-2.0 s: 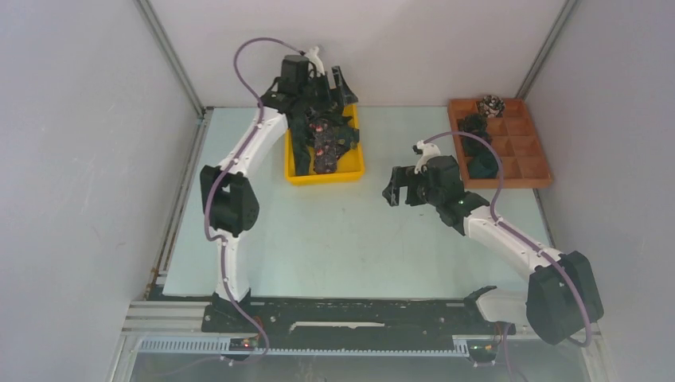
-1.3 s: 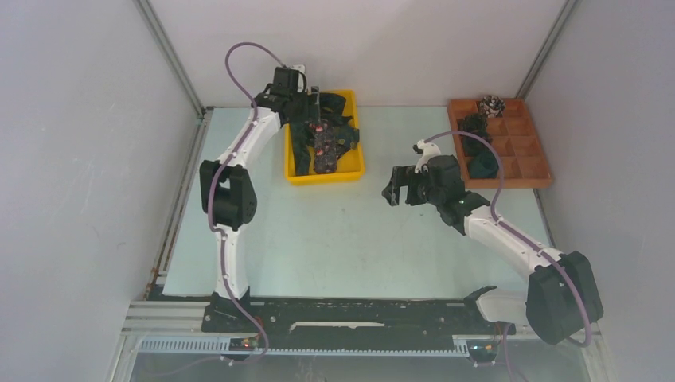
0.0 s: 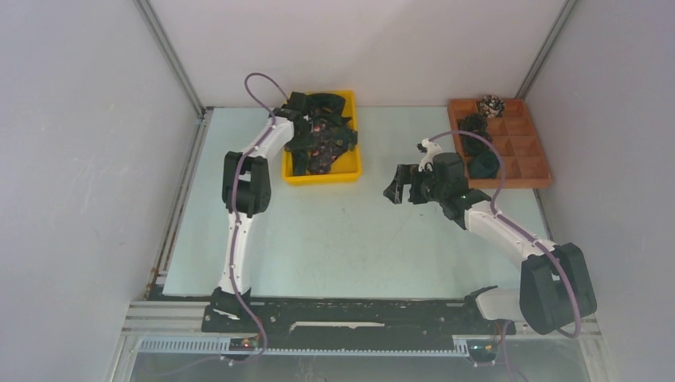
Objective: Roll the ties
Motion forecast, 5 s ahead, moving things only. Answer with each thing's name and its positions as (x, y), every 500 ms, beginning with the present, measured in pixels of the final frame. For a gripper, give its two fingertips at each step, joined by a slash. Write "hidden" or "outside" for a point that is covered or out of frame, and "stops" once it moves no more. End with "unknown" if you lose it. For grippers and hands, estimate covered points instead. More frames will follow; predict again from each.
dark green tie: (310, 125) (308, 124) (307, 123) (304, 119) (341, 109) (422, 141) (386, 231) (367, 256) (362, 256) (358, 255) (356, 253)
robot's left gripper: (295, 151)/(308, 150) (295, 154)/(296, 154) (291, 138)/(291, 138) (293, 110)/(293, 110) (344, 80)/(344, 80) (420, 90)/(420, 90) (347, 178)/(347, 178) (308, 223)/(308, 223) (271, 231)/(282, 218) (242, 218)/(258, 205) (230, 220)/(249, 208)
robot's right gripper: (385, 192)/(409, 190) (385, 192)/(408, 190) (385, 192)/(408, 190) (390, 180)/(414, 176) (416, 167)/(442, 164) (485, 160)/(519, 161) (466, 177)/(499, 181) (403, 235)/(430, 238) (395, 276)/(426, 281) (397, 281)/(425, 288) (404, 285)/(412, 286)

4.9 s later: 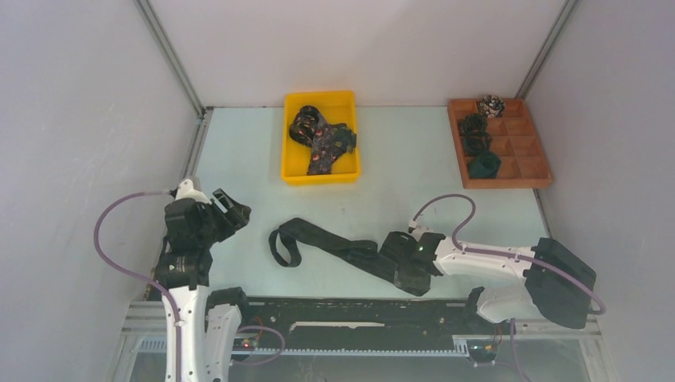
dark green tie: (355, 254) (361, 246) (377, 240) (378, 240) (378, 240) (377, 240) (372, 238) (363, 237) (357, 237) stops
robot's left gripper: (230, 220)/(248, 208) (234, 219)/(252, 209) (236, 220)/(255, 210) (258, 223)/(273, 218) (275, 240)/(293, 237) (286, 235)/(293, 235) (272, 222)/(272, 222) (234, 218)/(234, 218) (216, 228)/(237, 214) (221, 207)/(245, 196) (224, 218)/(250, 210)
robot's right gripper: (403, 285)/(415, 287) (419, 267)/(424, 269) (443, 243)/(460, 250) (434, 224)/(450, 231) (428, 227)/(439, 233) (429, 231)/(437, 236) (430, 232)/(432, 233) (431, 233)/(431, 233) (440, 232)/(440, 232) (438, 233)/(449, 241) (442, 235)/(451, 240)

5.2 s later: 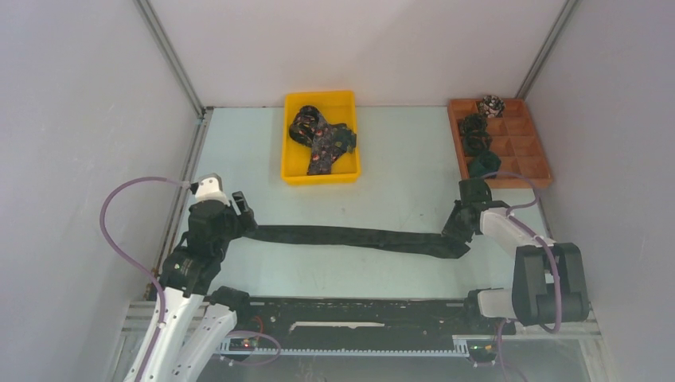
robot's right gripper: (444, 235)/(448, 237) (444, 239)/(448, 241) (445, 235)/(450, 236) (445, 237)/(447, 238) (446, 239)/(446, 239) (445, 241)/(445, 241) (447, 241)/(447, 241) (450, 248)/(450, 248) (451, 251)/(451, 251) (446, 243)/(454, 247) (420, 253)/(427, 256)

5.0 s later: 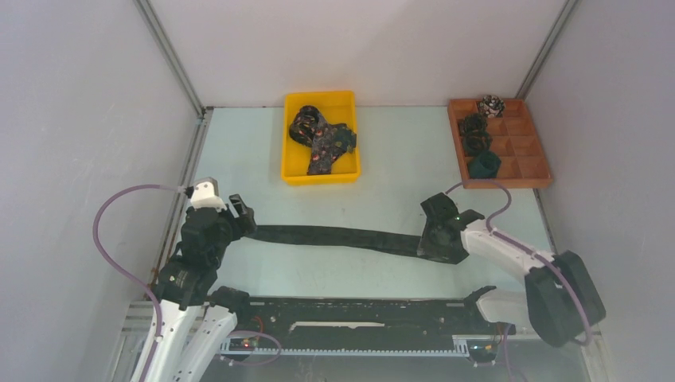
dark green tie: (355, 238) (355, 238) (359, 234) (362, 229) (367, 225) (373, 224) (369, 225) (366, 225) (377, 224) (395, 223) (411, 222)
robot's left gripper: (226, 216)/(251, 209) (226, 216)/(251, 209) (226, 216)/(252, 209) (227, 217)/(253, 210) (228, 217)/(253, 210) (228, 217)/(253, 210) (228, 216)/(253, 210) (227, 216)/(252, 210) (227, 216)/(252, 210) (229, 216)/(254, 210) (263, 220)/(285, 218)
robot's right gripper: (421, 253)/(428, 256) (420, 252)/(424, 254) (417, 245)/(421, 248) (432, 225)/(435, 227) (448, 215)/(461, 223) (447, 215)/(465, 229) (440, 212)/(460, 226) (442, 214)/(455, 221) (458, 217)/(460, 218) (496, 213)/(498, 213) (484, 199)/(504, 209)

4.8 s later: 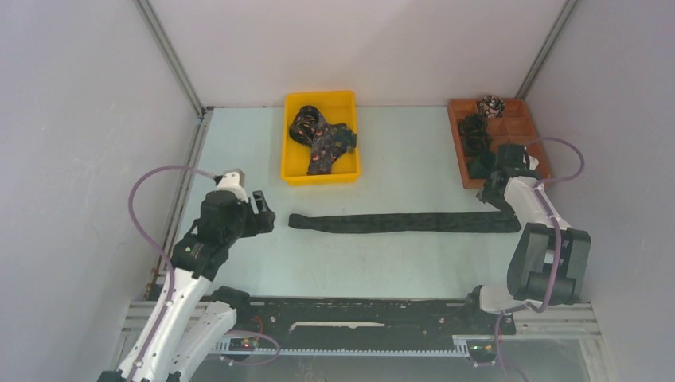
dark green tie: (411, 222) (411, 222) (411, 222) (411, 222) (411, 221) (409, 221) (401, 221) (393, 221) stops
robot's left gripper: (249, 218)/(273, 214) (274, 219)/(296, 218) (282, 216)/(301, 217) (288, 222)/(296, 222) (293, 216)/(293, 216) (289, 209)/(289, 209) (280, 216)/(280, 216) (271, 230)/(271, 230) (266, 226)/(266, 226) stops
robot's right gripper: (488, 202)/(505, 211) (469, 199)/(489, 209) (454, 204)/(474, 213) (451, 203)/(470, 211) (432, 205)/(449, 211) (373, 222)/(387, 221) (331, 220)/(340, 218) (296, 221)/(301, 220) (287, 225)/(287, 225) stops

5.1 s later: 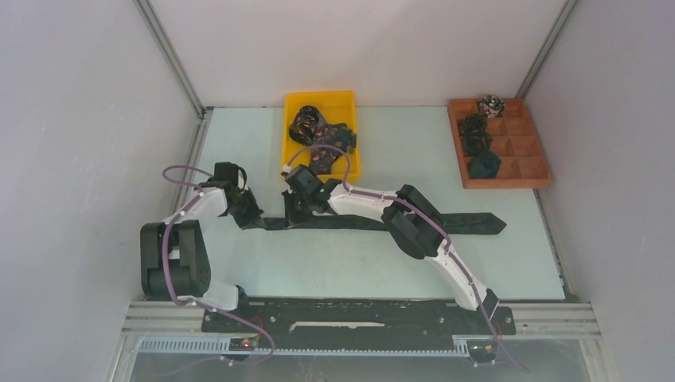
robot's left gripper: (265, 225)/(265, 225) (265, 225)/(265, 225) (265, 224)/(265, 224) (268, 222)/(268, 222) (278, 217)/(278, 217) (287, 218)/(287, 218) (293, 221)/(293, 221) (302, 219)/(302, 219) (301, 219)/(308, 217) (295, 212)/(302, 210) (270, 218)/(276, 214)
robot's right gripper: (286, 226)/(286, 226) (286, 224)/(286, 224) (285, 223)/(285, 223) (285, 223)/(285, 223) (284, 224)/(284, 224) (292, 225)/(292, 225) (304, 219)/(304, 219) (318, 221)/(318, 221) (314, 217)/(315, 217) (302, 215)/(310, 215) (292, 216)/(304, 214)

